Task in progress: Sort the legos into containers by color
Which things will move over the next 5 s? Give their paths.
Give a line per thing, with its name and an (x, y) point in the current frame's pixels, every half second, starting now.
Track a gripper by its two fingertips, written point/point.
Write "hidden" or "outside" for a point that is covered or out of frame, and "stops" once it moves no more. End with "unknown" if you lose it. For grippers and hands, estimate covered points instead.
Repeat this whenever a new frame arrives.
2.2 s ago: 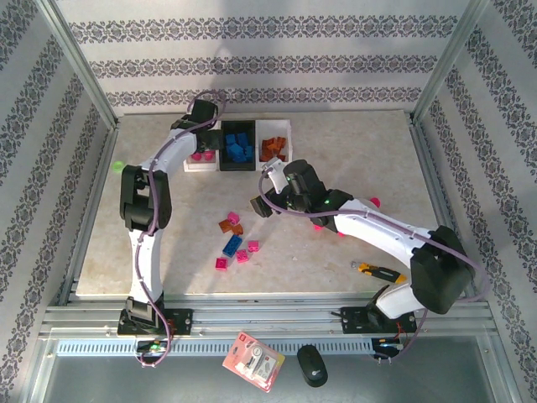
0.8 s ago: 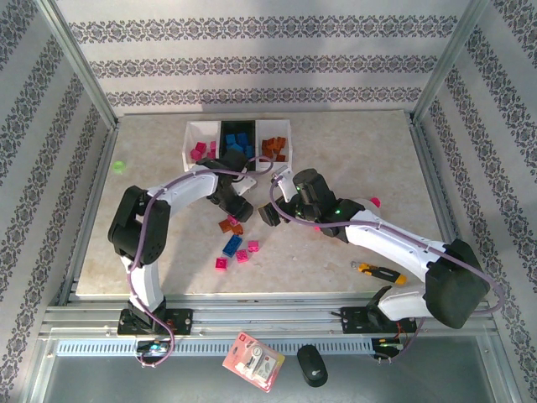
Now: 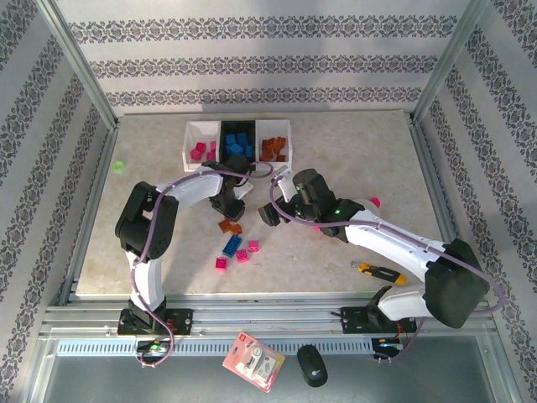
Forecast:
pink square lego brick: (253, 246) (253, 246) (253, 246) (253, 246) (253, 246) (253, 245) (252, 242) (229, 181) (211, 152) (199, 151) (196, 153)
robot's left gripper: (228, 213)/(235, 218) (209, 168)/(218, 170) (199, 143)/(210, 143) (187, 149)/(214, 150) (185, 192)/(214, 191) (167, 202)/(199, 198) (167, 205)/(199, 201) (167, 216)/(198, 211) (168, 219)/(198, 213) (177, 223)/(206, 219) (187, 223)/(215, 220)
robot's right gripper: (262, 207)/(284, 191) (254, 200)/(276, 184) (252, 199)/(274, 183) (256, 203)/(279, 186) (259, 240)/(270, 214) (253, 254)/(257, 238) (252, 249)/(254, 244) (228, 187)/(231, 183) (207, 147)/(211, 145) (202, 149)/(216, 142) (236, 180)/(253, 169)

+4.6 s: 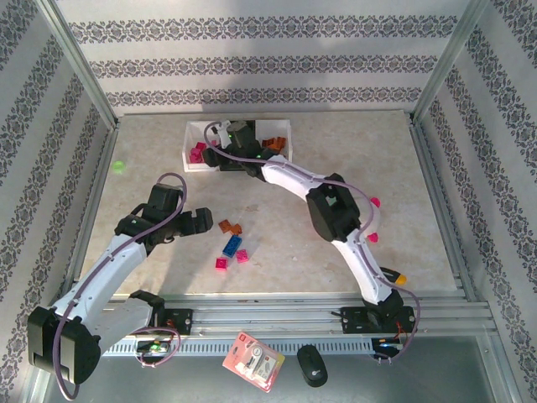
pink square lego brick: (222, 264) (222, 264) (222, 264) hidden hidden hidden hidden hidden hidden (202, 143) (202, 143)
robot's left gripper: (178, 224)/(207, 219) (191, 224)/(219, 224) (210, 247)/(234, 248) (215, 265)/(230, 264) (214, 251)/(223, 251) (203, 192)/(213, 191) (207, 148)/(214, 147) (197, 136)/(211, 133) (188, 157)/(215, 154) (211, 204)/(236, 211) (231, 239)/(249, 245)
robot's right gripper: (206, 152)/(220, 146) (245, 192)/(262, 179) (271, 238)/(289, 221) (272, 236)/(291, 218) (269, 231)/(288, 213) (251, 214)/(270, 195) (244, 205)/(264, 187) (244, 206)/(264, 188) (248, 211)/(268, 192) (262, 228)/(281, 208) (263, 237)/(280, 216)

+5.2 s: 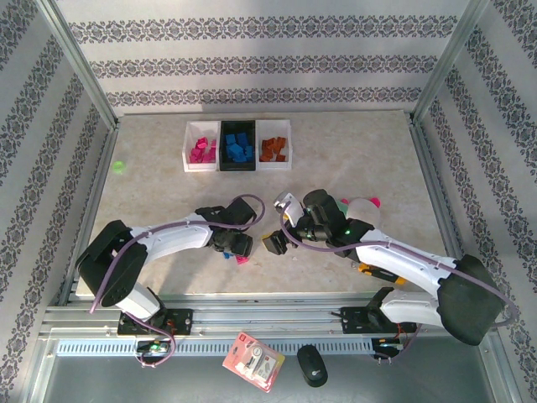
blue rectangular lego brick: (231, 249) (229, 254) (225, 231) (226, 191) (234, 149) (241, 140) stops
robot's left gripper: (229, 245)/(245, 249) (230, 245)/(239, 247) (228, 234)/(234, 236) (223, 176)/(228, 176) (231, 130)/(236, 130) (232, 125)/(246, 125) (220, 116)/(246, 117) (190, 161)/(221, 159) (176, 181)/(207, 177) (177, 182)/(208, 178) (188, 187)/(218, 183)
robot's right gripper: (263, 237)/(280, 217) (263, 238)/(280, 218) (262, 240)/(279, 219) (258, 233)/(275, 212) (258, 232)/(275, 211) (259, 230)/(277, 208) (257, 230)/(275, 209) (238, 232)/(256, 212) (229, 236)/(244, 219) (233, 232)/(240, 225) (249, 197)/(257, 192)

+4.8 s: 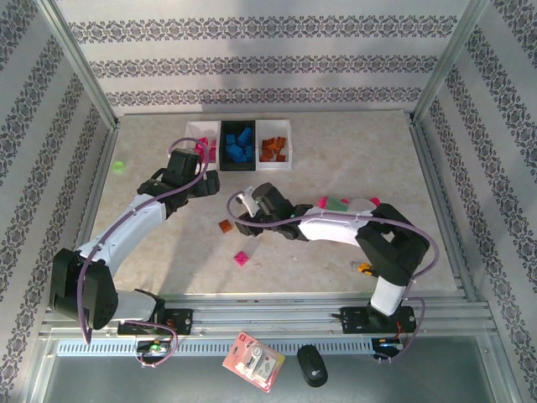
orange-brown lego brick: (225, 226) (225, 226) (225, 226) (225, 226) hidden hidden hidden hidden hidden hidden (277, 145)
robot's left gripper: (181, 184)/(211, 180) (203, 198)/(233, 195) (207, 210)/(236, 208) (208, 220)/(237, 217) (212, 226)/(233, 221) (218, 229)/(230, 225) (230, 217)/(237, 215) (265, 163)/(272, 163) (279, 135)/(286, 136) (268, 137)/(285, 139) (247, 159)/(273, 171)
robot's right gripper: (239, 222)/(246, 216) (262, 157)/(271, 155) (263, 139)/(274, 138) (265, 139)/(284, 138) (268, 163)/(289, 159) (270, 170)/(291, 164) (278, 177)/(299, 167) (289, 186)/(310, 177) (293, 193)/(314, 185) (294, 194)/(315, 186) (297, 197)/(319, 188)

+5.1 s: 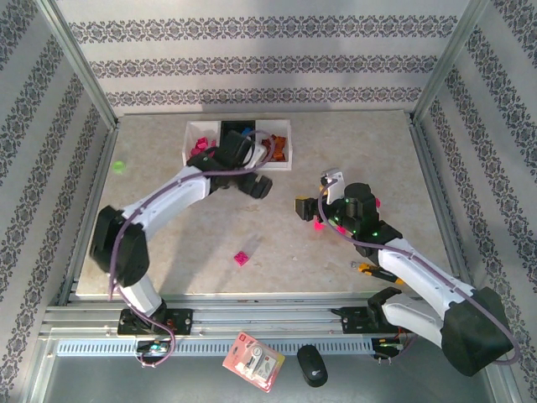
pink square lego brick: (241, 259) (241, 259) hidden hidden hidden hidden hidden hidden (211, 152) stops
robot's left gripper: (240, 171)/(265, 186) (233, 224)/(253, 243) (236, 246)/(250, 258) (237, 252)/(244, 257) (233, 202)/(241, 204) (204, 151)/(212, 150) (195, 144)/(214, 142) (182, 141)/(210, 139) (156, 187)/(186, 183) (158, 194)/(188, 195) (156, 189)/(185, 189)
robot's right gripper: (297, 198)/(319, 189) (295, 201)/(317, 192) (294, 203)/(315, 194) (292, 205)/(313, 195) (282, 207)/(303, 196) (269, 203)/(289, 190) (265, 198)/(286, 186) (278, 184)/(300, 173) (324, 171)/(353, 167) (356, 184)/(386, 187) (349, 181)/(378, 183)

